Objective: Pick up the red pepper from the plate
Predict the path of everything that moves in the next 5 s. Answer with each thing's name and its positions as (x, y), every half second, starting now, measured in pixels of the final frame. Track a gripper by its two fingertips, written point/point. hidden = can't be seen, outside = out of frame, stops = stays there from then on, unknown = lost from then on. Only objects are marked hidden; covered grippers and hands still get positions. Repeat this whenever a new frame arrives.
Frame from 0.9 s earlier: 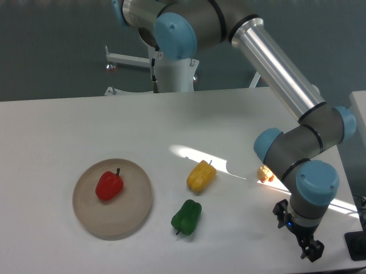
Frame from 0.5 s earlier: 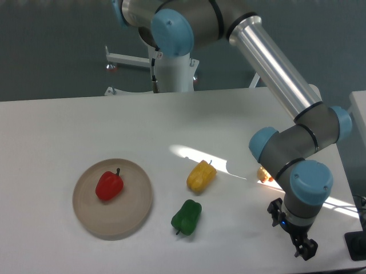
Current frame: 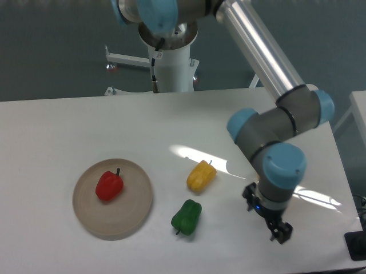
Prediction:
red bell pepper: (109, 186) (109, 186) (109, 186) (109, 186) (109, 186) (109, 186) (109, 186) (109, 186) (107, 186) (105, 188) (128, 188)
gripper: (278, 240)/(257, 212) (233, 214)/(210, 190) (181, 199)/(159, 176) (144, 188)/(122, 167) (130, 189)/(105, 173) (124, 190)/(100, 174) (123, 190)/(99, 174) (122, 191)/(98, 175) (121, 191)/(100, 177) (117, 190)/(103, 180) (129, 193)/(115, 182)

